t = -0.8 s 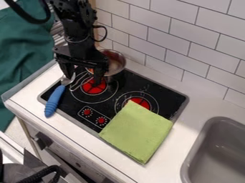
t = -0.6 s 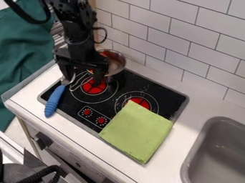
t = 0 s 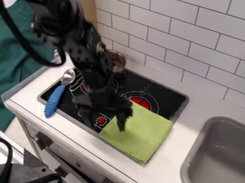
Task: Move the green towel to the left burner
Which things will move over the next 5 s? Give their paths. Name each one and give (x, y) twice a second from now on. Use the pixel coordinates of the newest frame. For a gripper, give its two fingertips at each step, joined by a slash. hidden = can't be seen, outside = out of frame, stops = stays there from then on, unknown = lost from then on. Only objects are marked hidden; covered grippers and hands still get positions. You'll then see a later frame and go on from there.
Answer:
green towel: (136, 131) (136, 131) (136, 131) (136, 131) (135, 126) (127, 108) (110, 98) (94, 95) (89, 106) stops
metal pot with wire handle: (104, 68) (104, 68) (104, 68) (104, 68) (104, 68) (103, 67) (98, 64) (94, 62) stops
orange toy carrot: hidden (99, 64) (99, 64) (99, 64) (99, 64) (98, 63) (94, 59) (90, 56) (90, 57) hidden hidden
black robot gripper: (91, 126)/(122, 130) (110, 133)/(140, 139) (114, 135)/(143, 142) (118, 136)/(145, 144) (116, 130)/(143, 138) (109, 111)/(134, 118) (92, 102)/(116, 108) (75, 98)/(99, 104) (68, 99)/(95, 106) (74, 93)/(103, 101) (77, 89)/(107, 99)

